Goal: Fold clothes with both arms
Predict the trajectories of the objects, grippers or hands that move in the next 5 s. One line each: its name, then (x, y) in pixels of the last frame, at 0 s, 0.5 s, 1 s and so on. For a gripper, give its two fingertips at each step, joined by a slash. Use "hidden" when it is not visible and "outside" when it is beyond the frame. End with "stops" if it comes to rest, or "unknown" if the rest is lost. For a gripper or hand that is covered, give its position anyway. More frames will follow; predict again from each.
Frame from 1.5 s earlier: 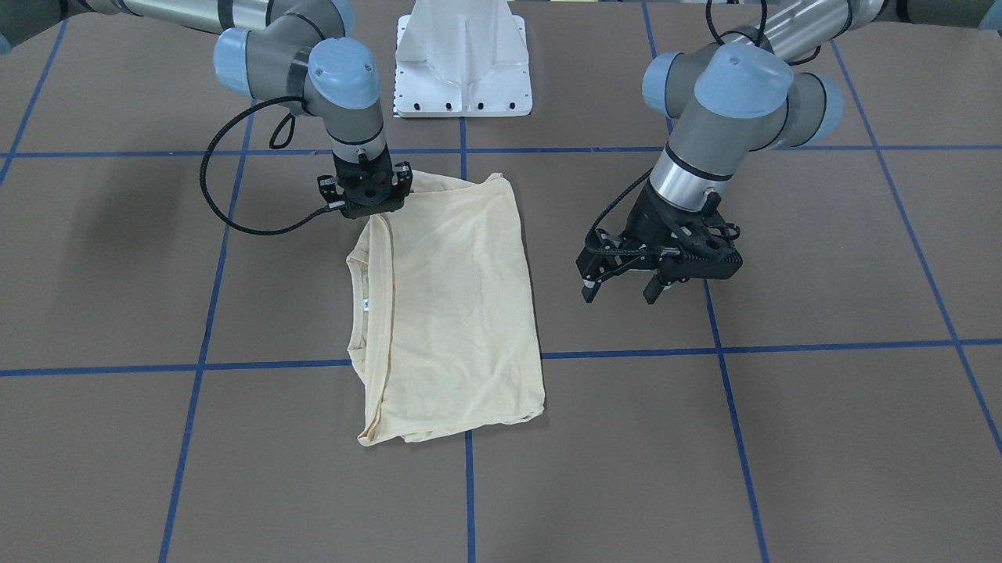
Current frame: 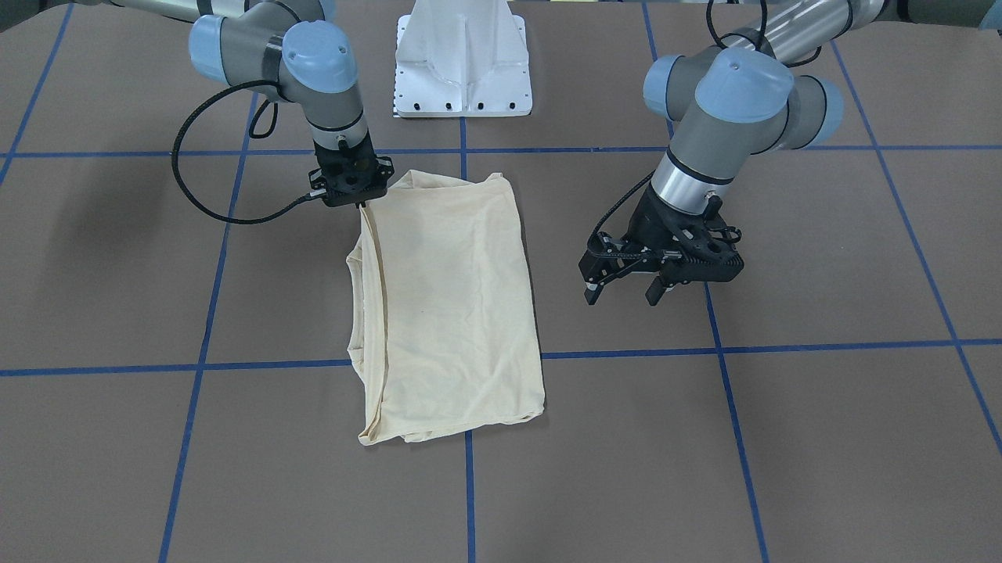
robot's left gripper: (647, 303)/(590, 301) (646, 303)/(589, 302) (646, 304)/(589, 303) (646, 304)/(589, 303) (606, 280)/(555, 278) (541, 228)/(499, 230) (522, 204)/(483, 208) (517, 197)/(481, 202) (510, 193)/(474, 197) (504, 189)/(468, 193) (498, 188)/(469, 191)
robot's right gripper: (361, 204)/(360, 204) (347, 204)/(347, 204) (363, 205)/(335, 210) (384, 216)/(329, 225) (416, 213)/(360, 224) (438, 203)/(384, 213) (439, 203)/(385, 212) (438, 204)/(385, 212) (437, 205)/(384, 214) (433, 209)/(379, 217) (428, 212)/(374, 219)

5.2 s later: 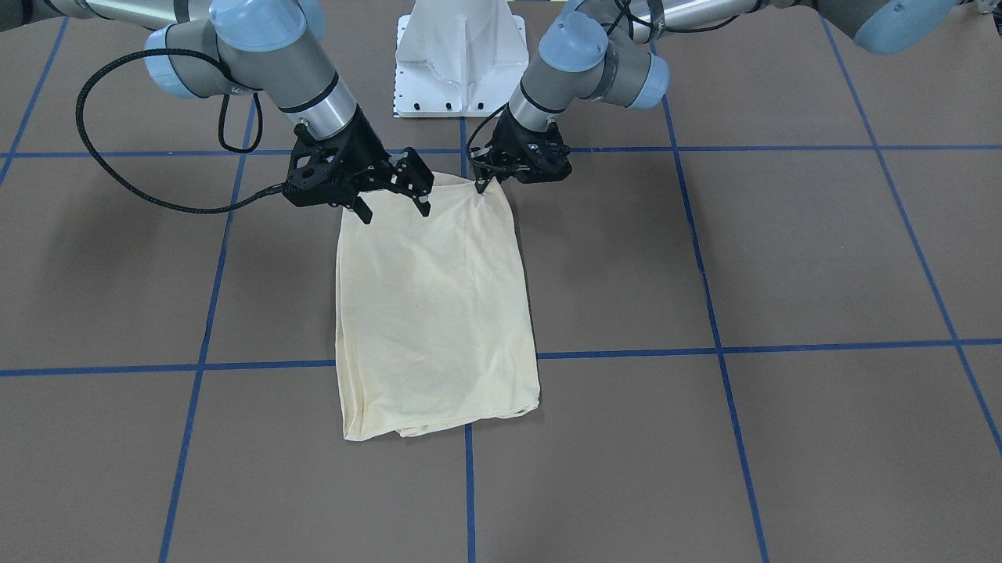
robot's right gripper: (426, 213)/(372, 220) (426, 212)/(373, 218) (438, 198)/(391, 193) (415, 203)/(375, 189) (404, 201)/(364, 181) (407, 197)/(367, 176) (415, 202)/(375, 180) (411, 208)/(371, 186) (409, 211)/(373, 191) (403, 209)/(382, 198) (399, 206)/(389, 201)

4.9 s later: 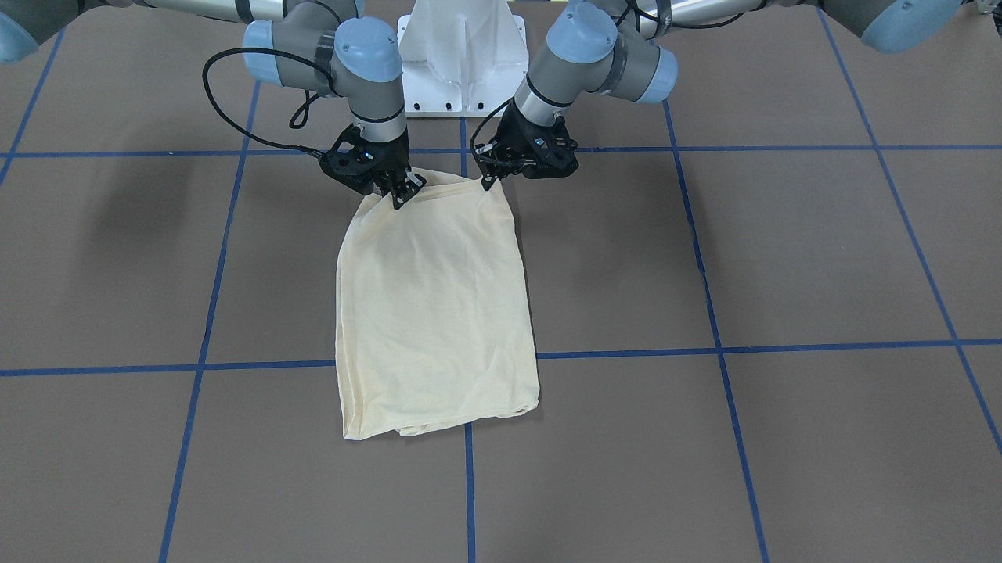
cream shirt: (435, 306) (437, 301) (438, 295) (443, 268) (446, 251) (446, 258) (446, 275) (447, 284) (448, 294) stops
robot's left gripper: (487, 188)/(484, 188) (486, 187)/(484, 187) (487, 173)/(484, 173) (481, 140)/(479, 140) (484, 133)/(482, 133) (495, 164)/(492, 163) (497, 232)/(495, 232) (516, 289)/(513, 290) (510, 292)/(507, 292) (512, 295)/(509, 295) (538, 301)/(507, 303)
robot's right gripper: (399, 207)/(388, 200) (397, 202)/(394, 201) (400, 193)/(397, 192) (415, 163)/(412, 162) (422, 147)/(420, 146) (419, 176)/(416, 175) (424, 222)/(421, 221) (423, 282)/(420, 281) (417, 311)/(415, 310) (417, 313)/(414, 312) (421, 326)/(397, 312)

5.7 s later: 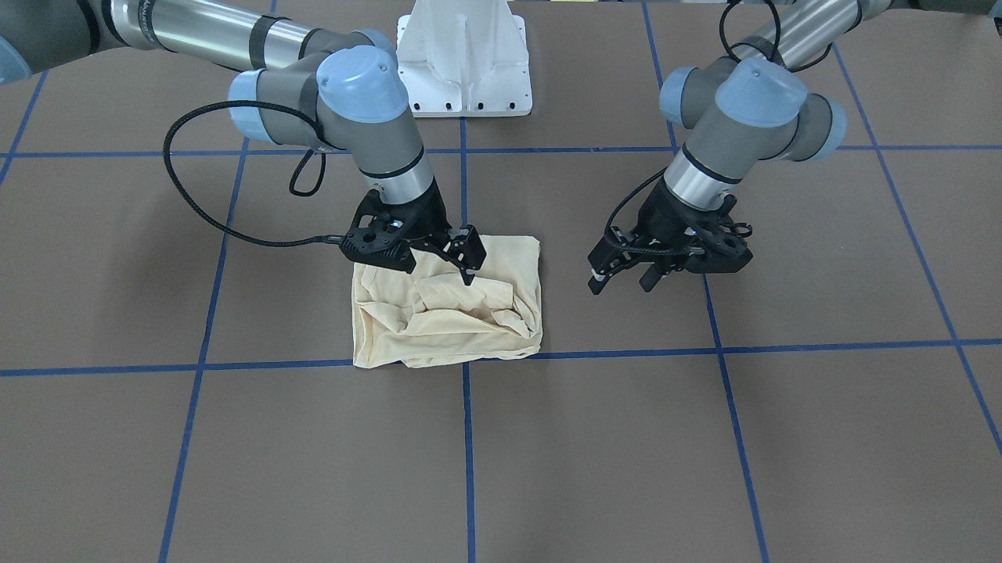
robot's left gripper: (641, 290)/(594, 291) (721, 276)/(671, 276) (736, 274)/(685, 273) stops
robot's right gripper: (468, 281)/(414, 271) (486, 245)/(431, 248) (490, 263)/(437, 268) (496, 302)/(440, 306) (490, 359)/(431, 360) (501, 352)/(440, 355) (502, 312)/(443, 316) (491, 295)/(434, 297) (477, 308)/(422, 309) (475, 337)/(419, 338) (472, 354)/(414, 354)

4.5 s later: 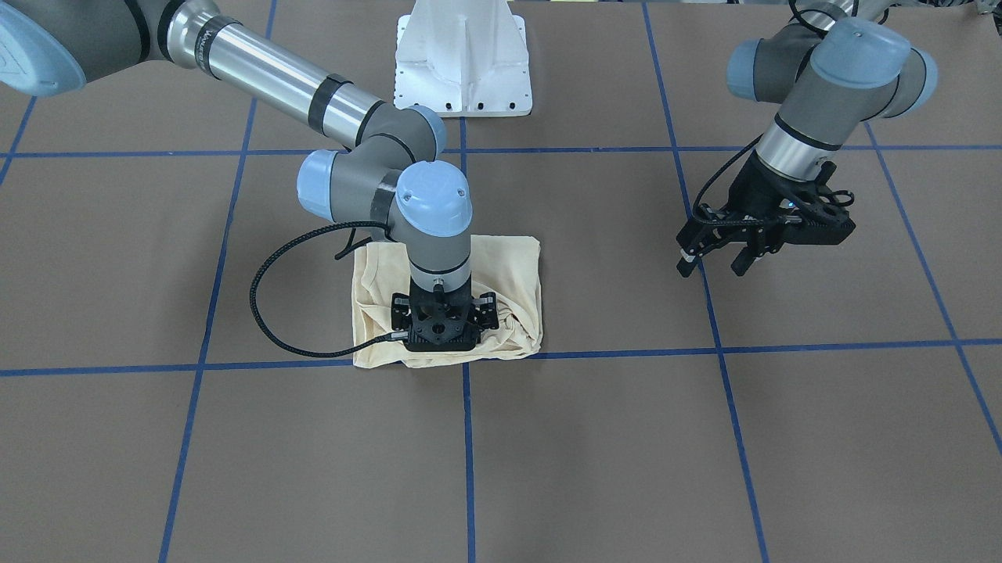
robot's left gripper: (733, 274)/(682, 274) (732, 275)/(681, 275) (731, 276)/(680, 276) (729, 275)/(679, 276) (728, 275)/(678, 276) (728, 275)/(678, 276) (730, 271)/(680, 271) (785, 269)/(733, 268) (950, 293)/(886, 295) outside/(988, 303) outside
robot's right gripper: (475, 337)/(419, 338) (471, 354)/(414, 354) (468, 344)/(410, 348) (452, 327)/(395, 332) (434, 344)/(376, 349) (414, 363)/(356, 368) (398, 375)/(335, 379) (305, 367)/(237, 368) (173, 345)/(101, 351) (62, 330)/outside (37, 334)/outside

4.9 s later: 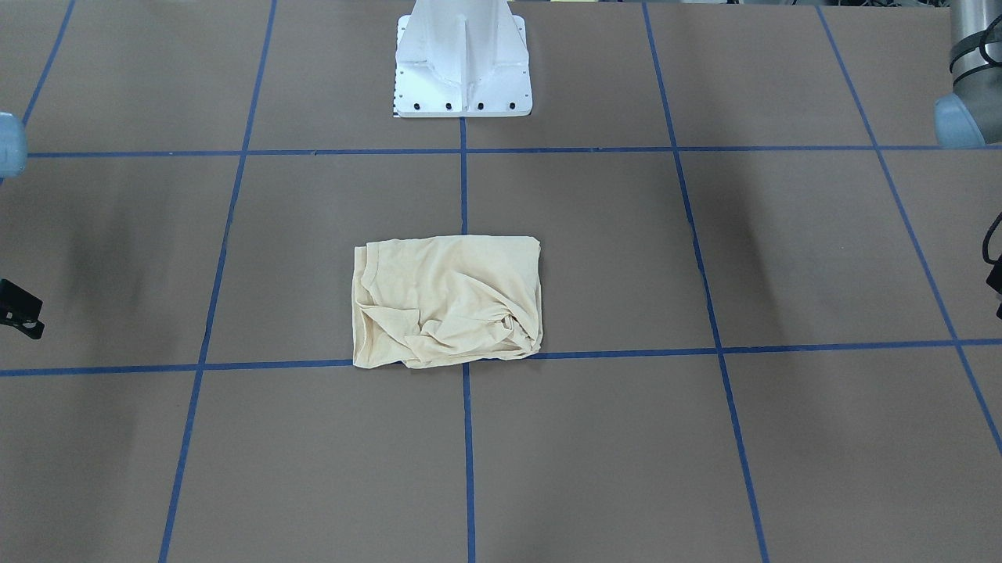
robot's right gripper: (38, 334)/outside (22, 331)/outside outside outside outside outside outside outside outside outside outside

